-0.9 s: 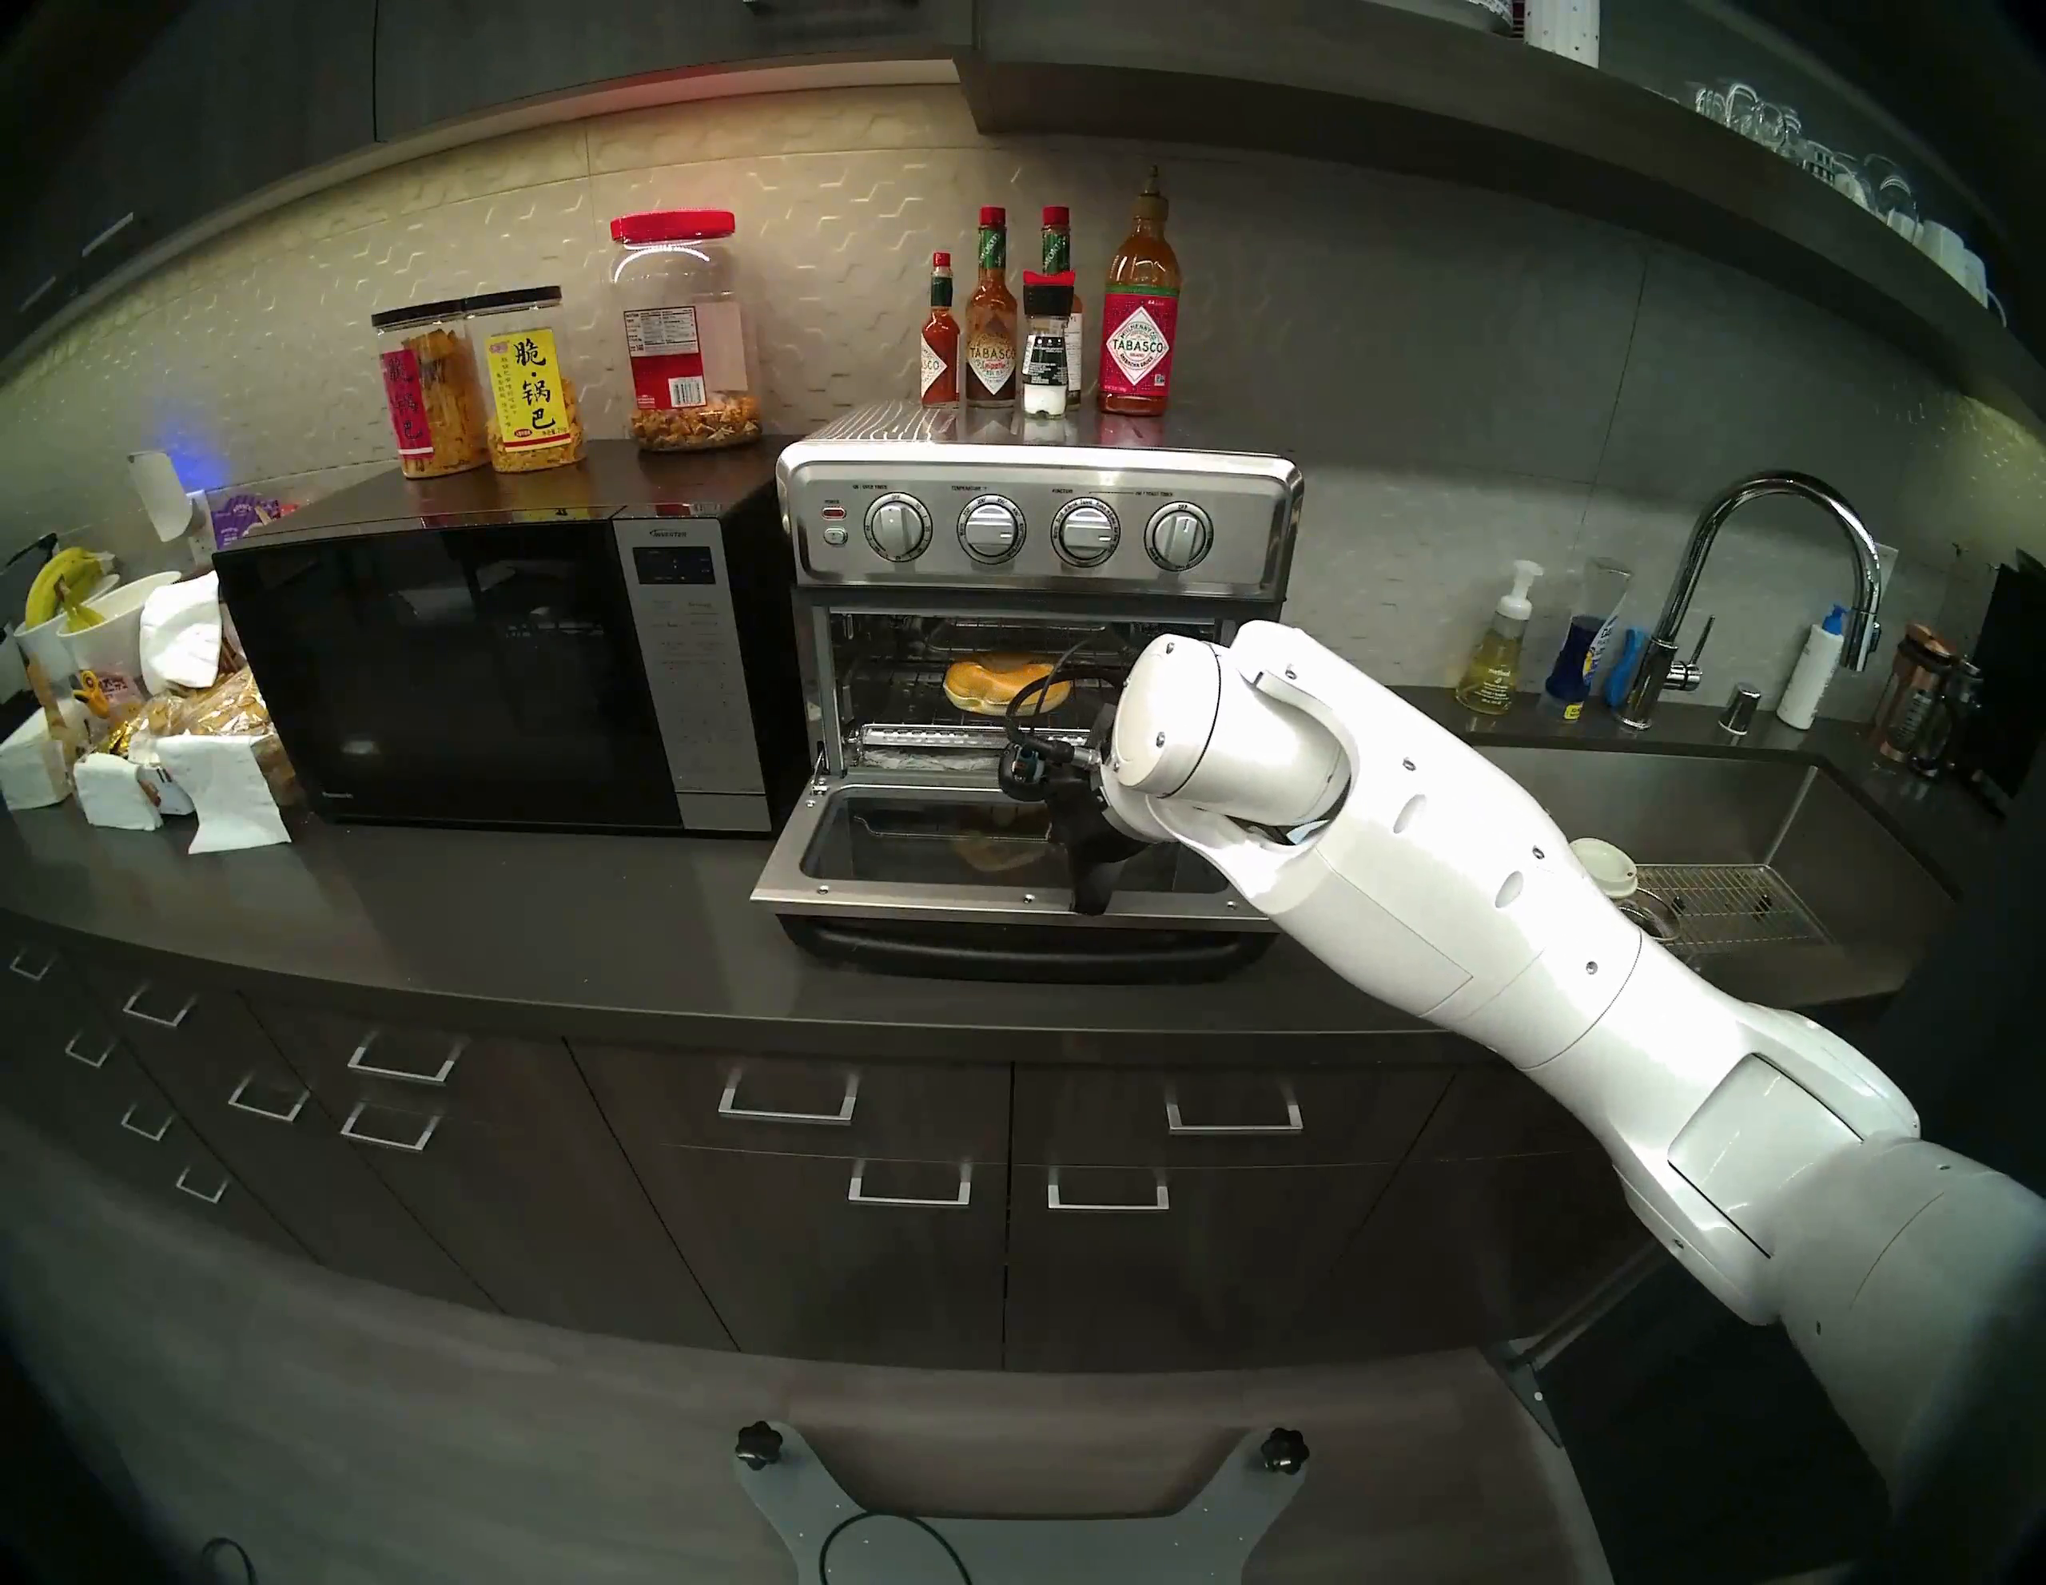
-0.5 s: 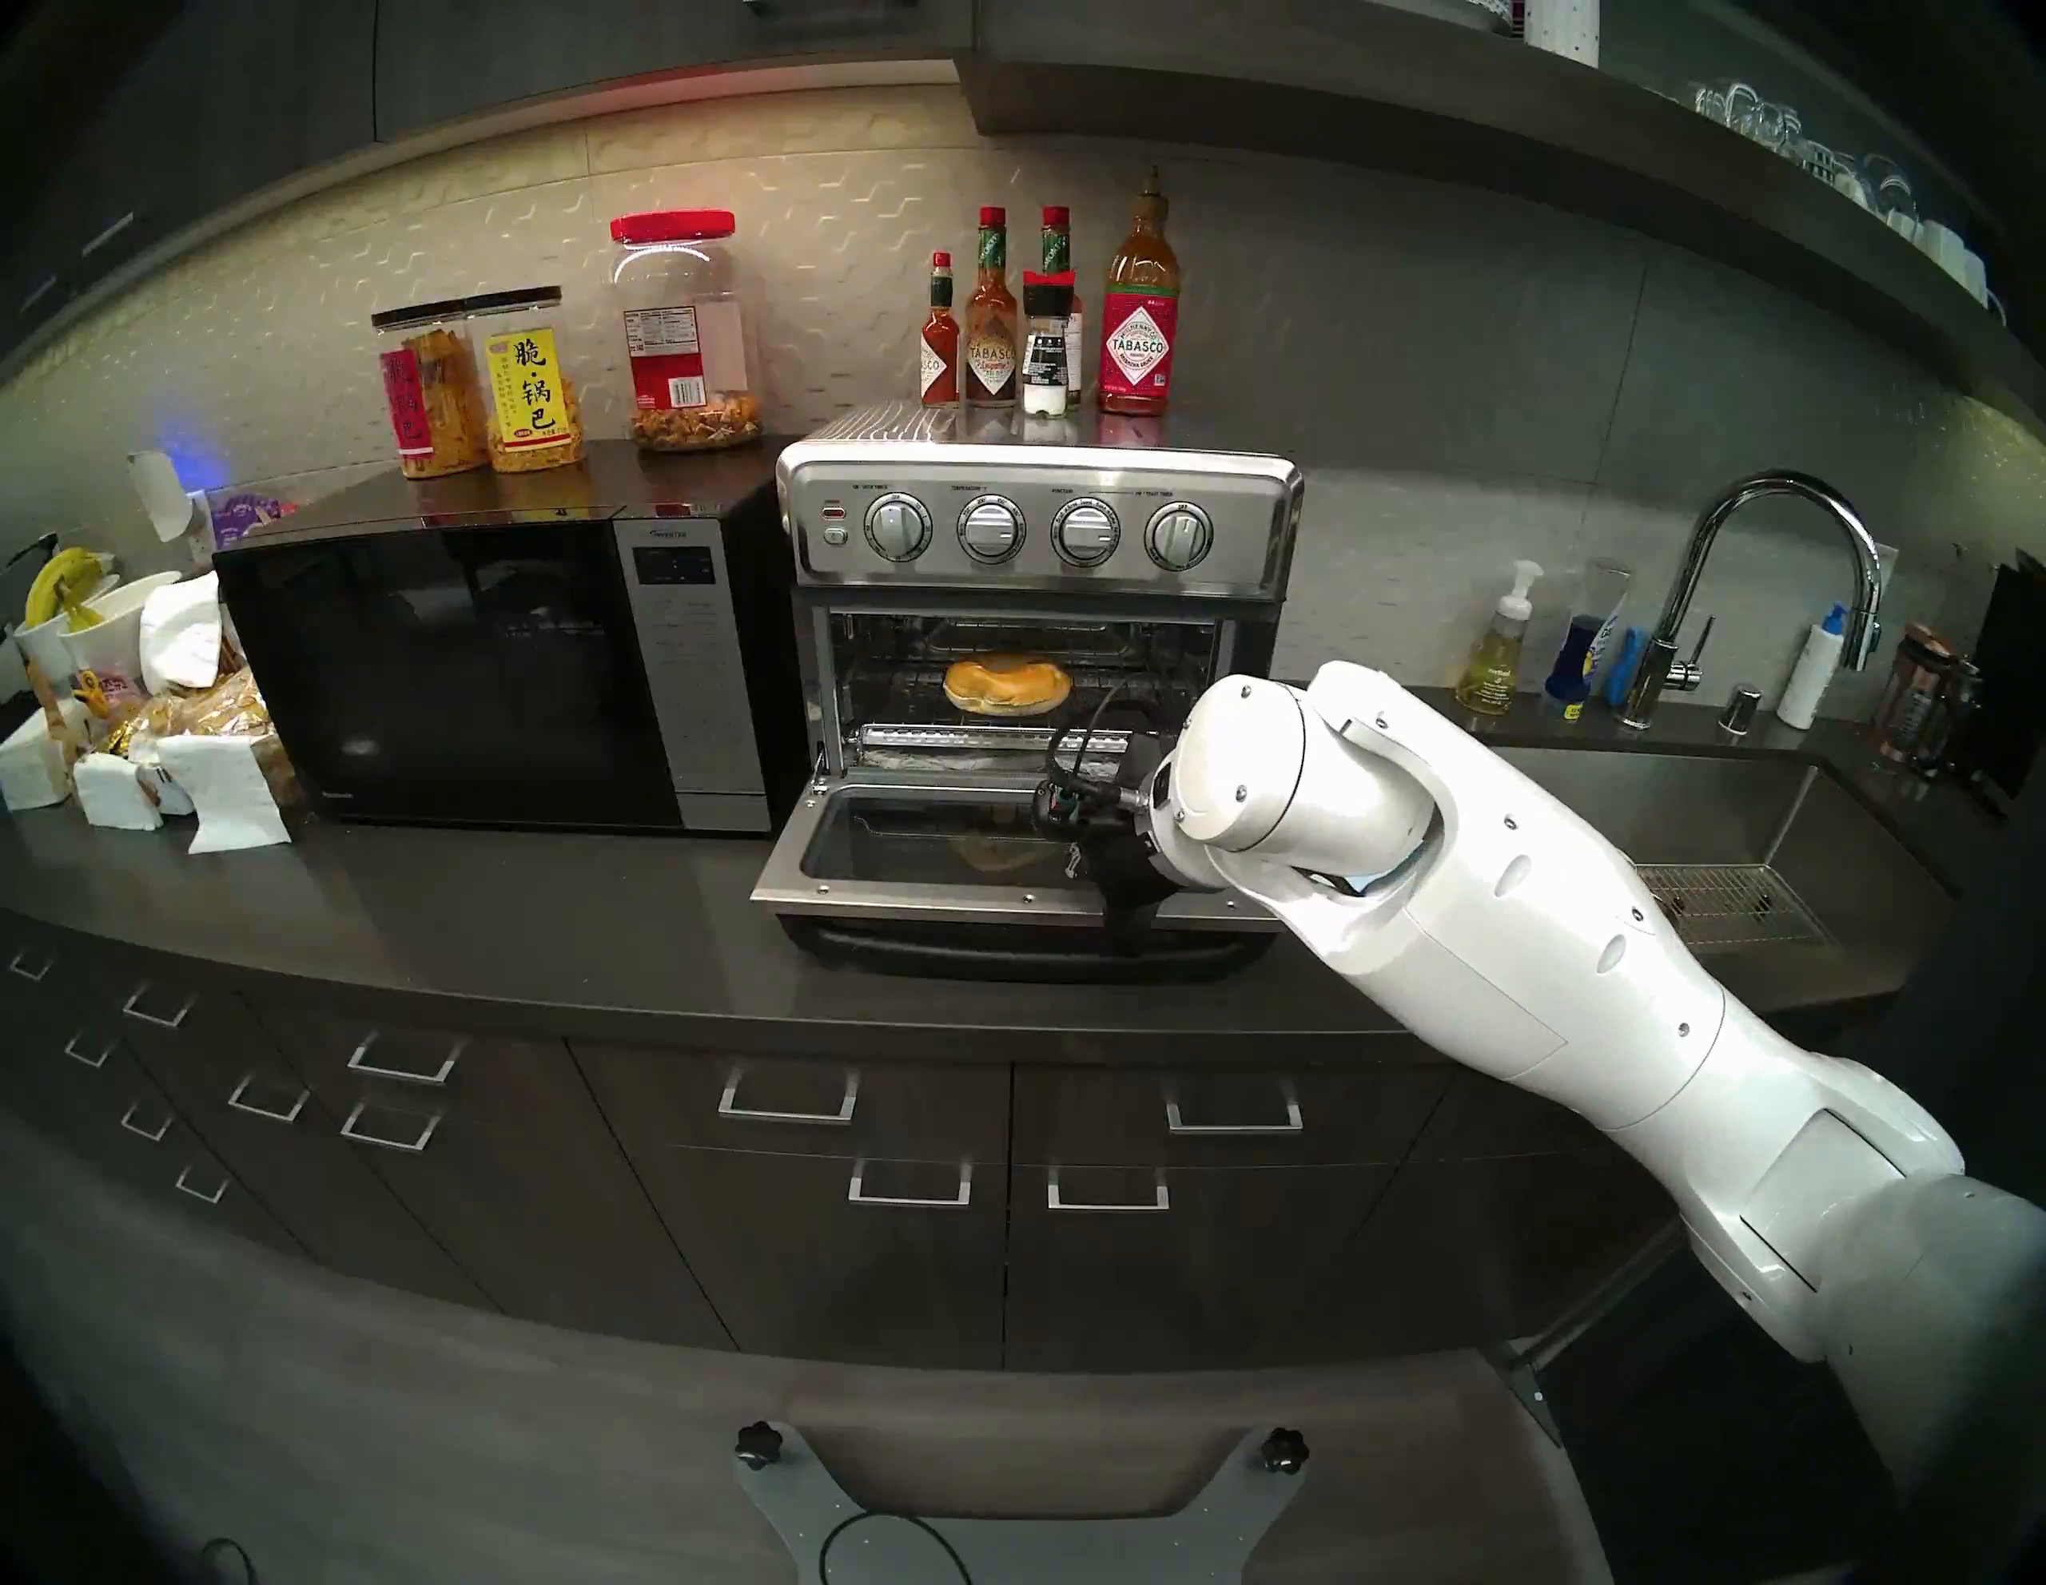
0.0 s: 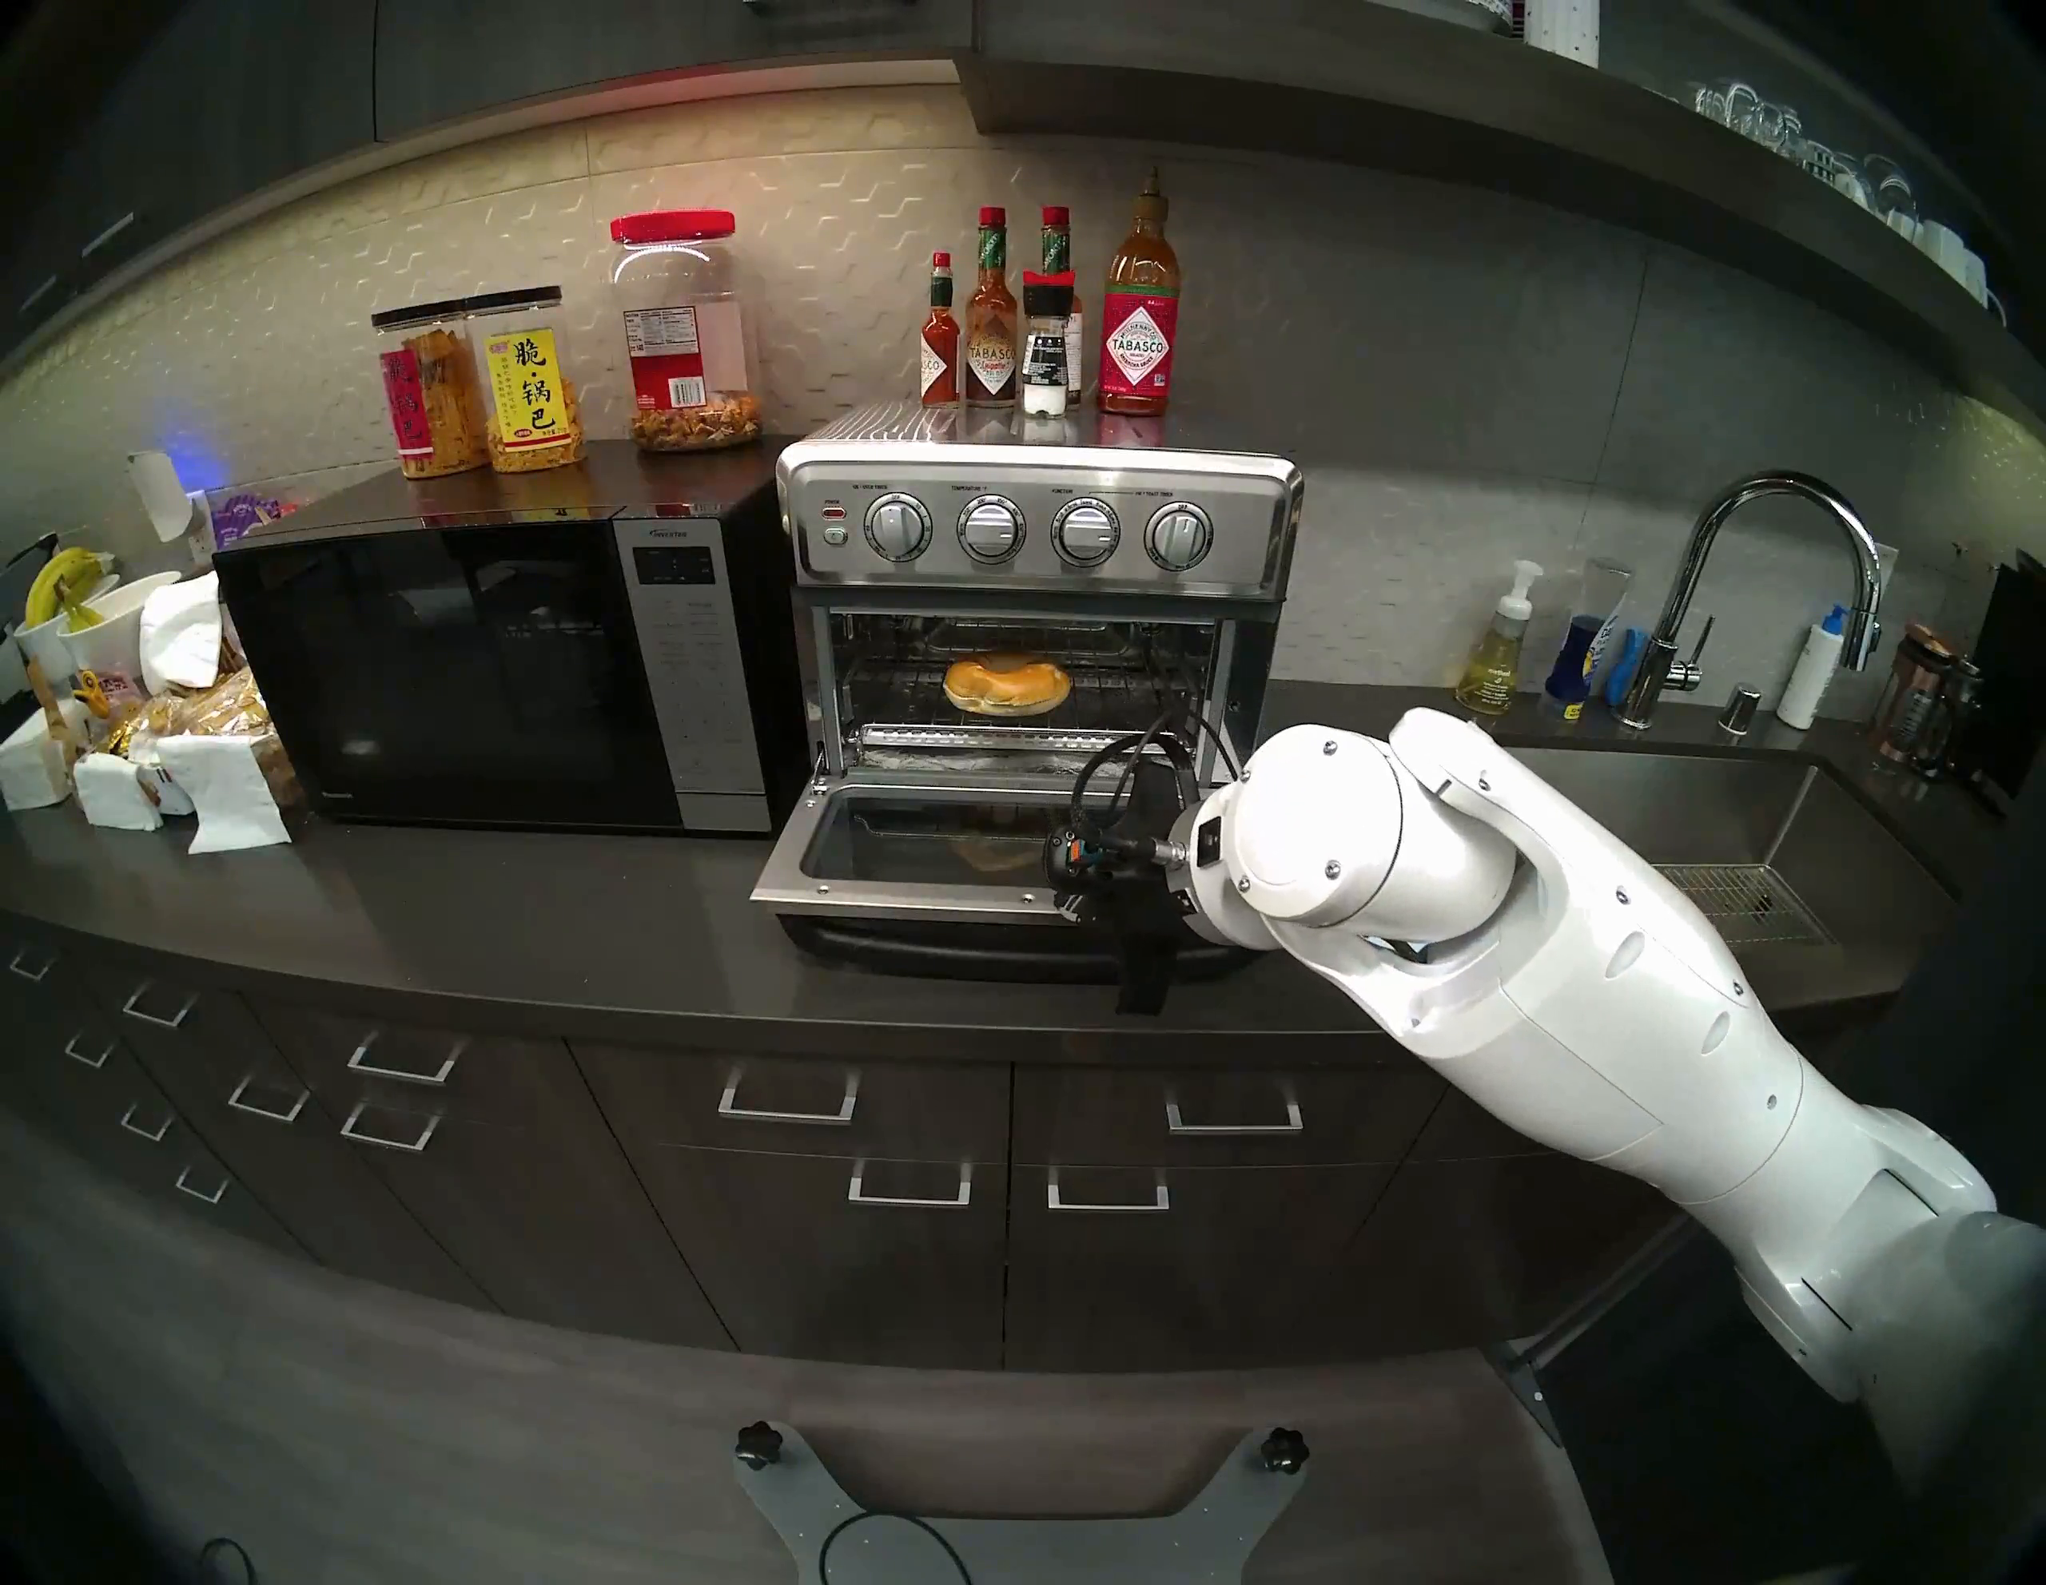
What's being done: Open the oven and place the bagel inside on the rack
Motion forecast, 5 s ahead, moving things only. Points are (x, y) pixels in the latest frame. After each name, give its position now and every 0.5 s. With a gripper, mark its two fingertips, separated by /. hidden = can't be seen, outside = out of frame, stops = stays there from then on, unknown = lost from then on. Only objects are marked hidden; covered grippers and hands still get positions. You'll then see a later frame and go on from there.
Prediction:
toaster oven door: (1020, 863) (1020, 863) (1020, 863) (1020, 863) (1020, 863) (1020, 863) (1020, 863) (1020, 863) (1022, 857) (1025, 838) (1027, 806)
robot's right gripper: (1067, 896)/(1067, 900) (1059, 942)/(1058, 946) (1061, 954)/(1061, 958) (1055, 983)/(1054, 987) (1043, 971)/(1042, 975) (1043, 963)/(1042, 966) (1041, 942)/(1040, 945) (1041, 941)/(1040, 944) (1036, 929)/(1035, 933) (1042, 897)/(1041, 901) (1026, 848)/(1025, 852)

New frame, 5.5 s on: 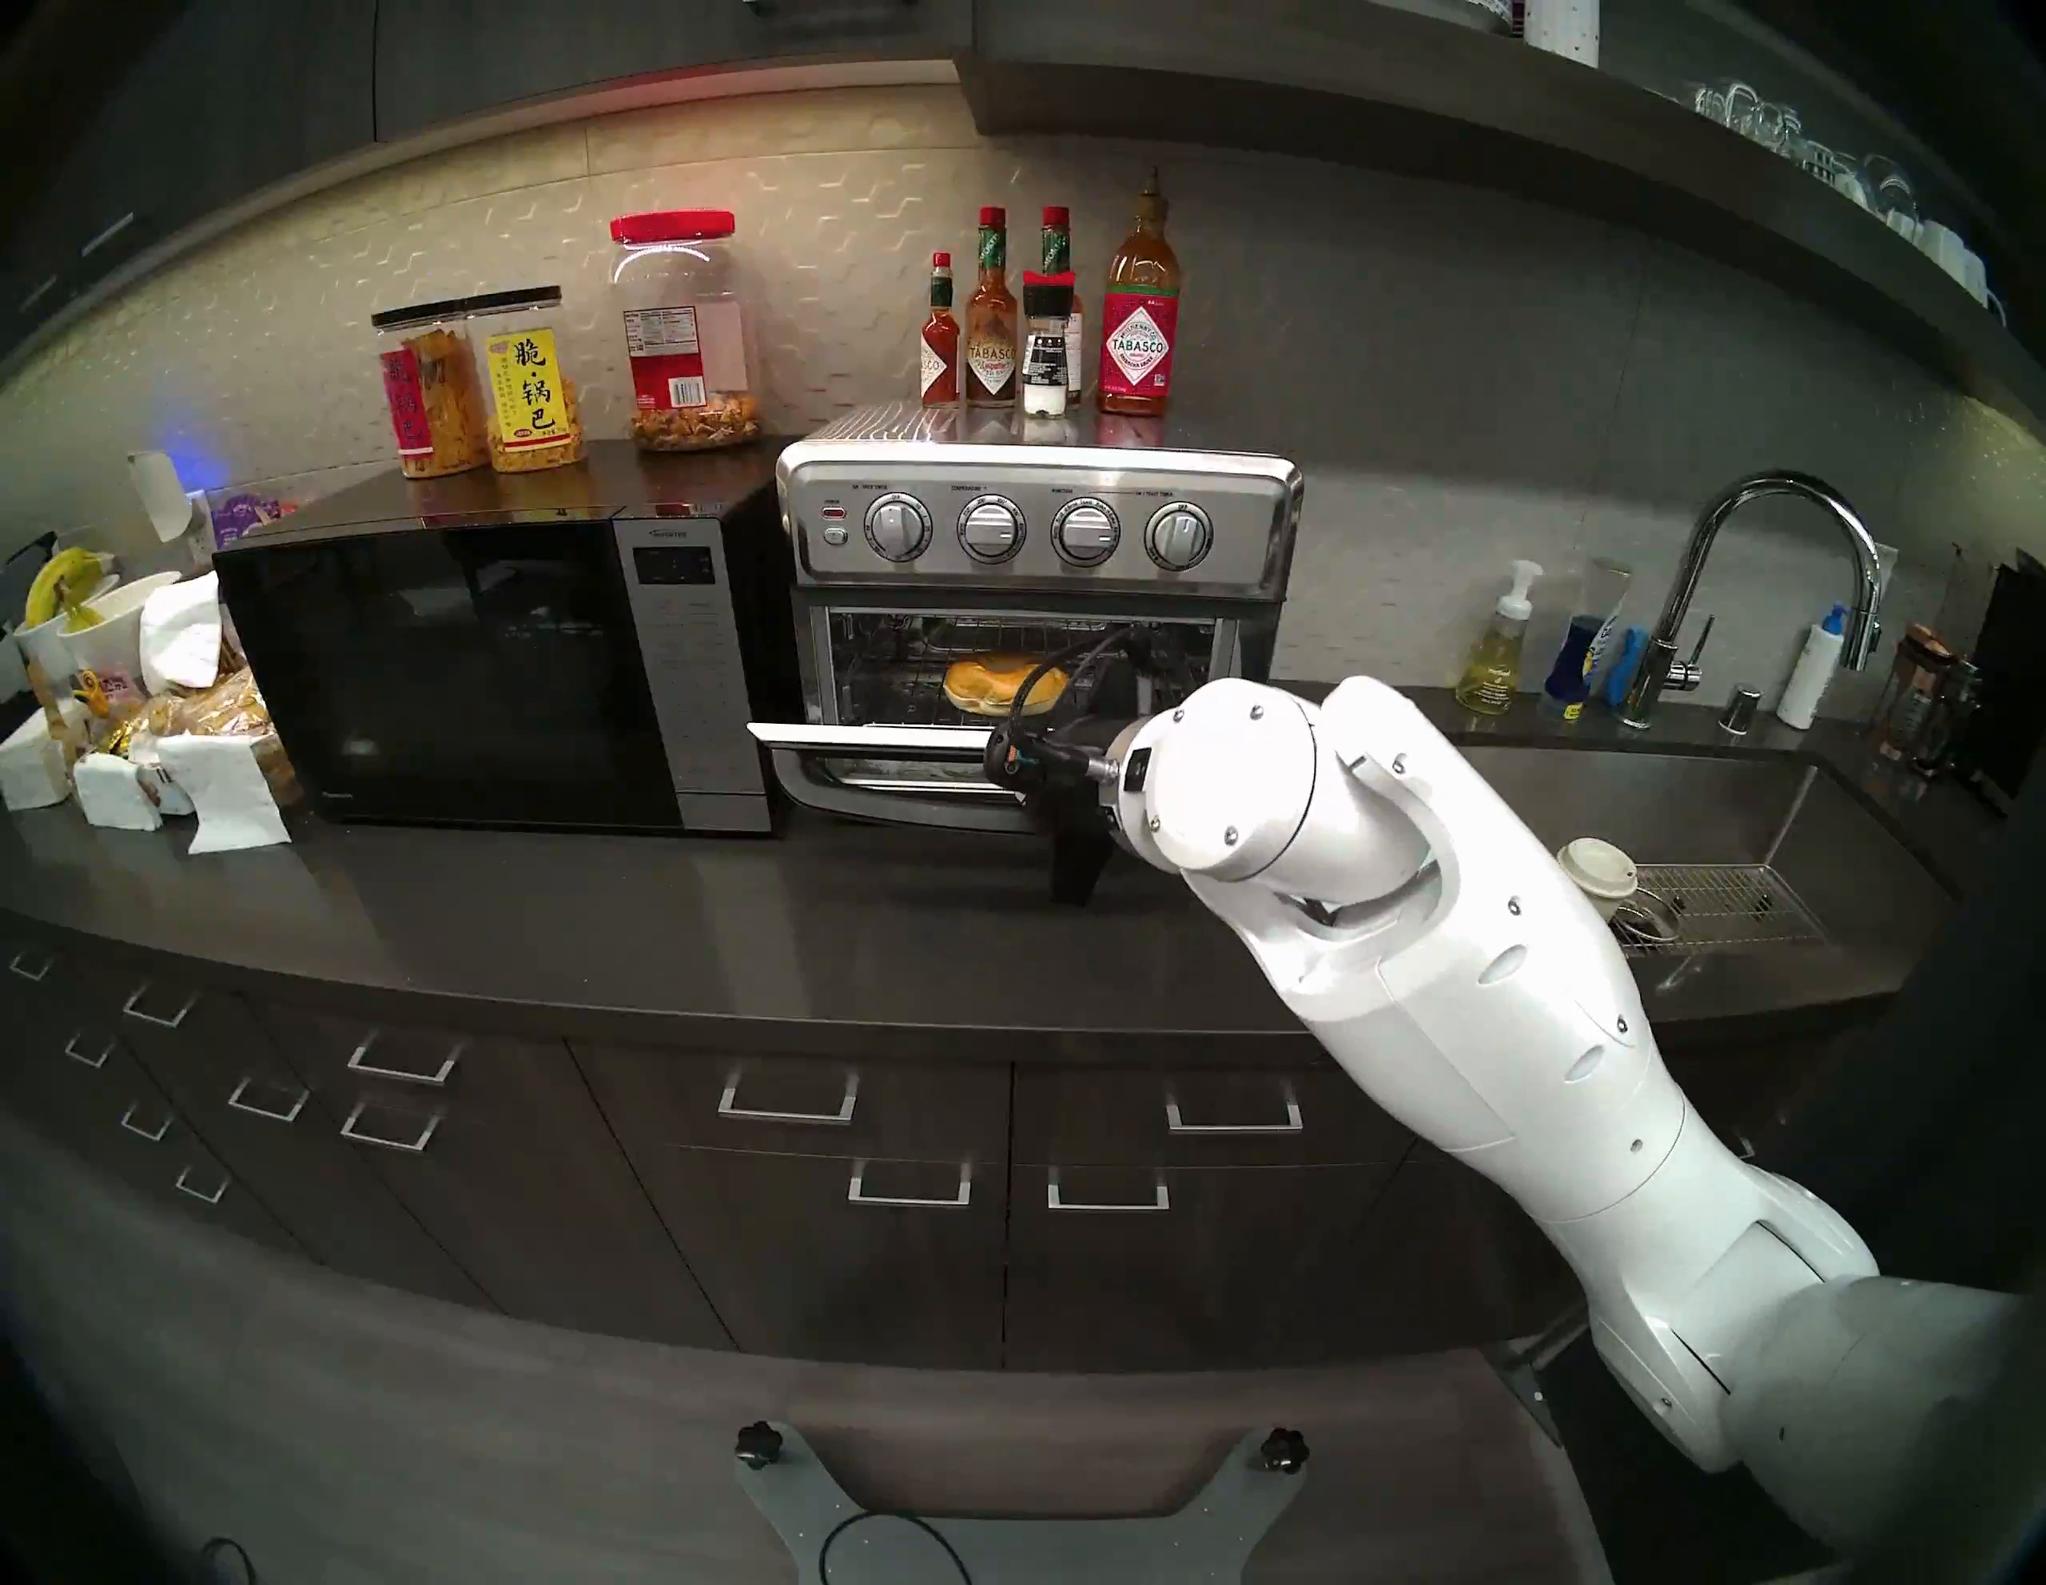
toaster oven door: (1029, 770) (1031, 740) (1033, 709) stops
robot's right gripper: (1023, 774)/(1022, 778) (1022, 709)/(1021, 712) (1028, 646)/(1027, 650) (1042, 588)/(1041, 591) (1099, 665)/(1097, 669) (1173, 791)/(1171, 794) (1259, 894)/(1258, 897) (1295, 929)/(1294, 933) (1304, 964)/(1302, 967) stops

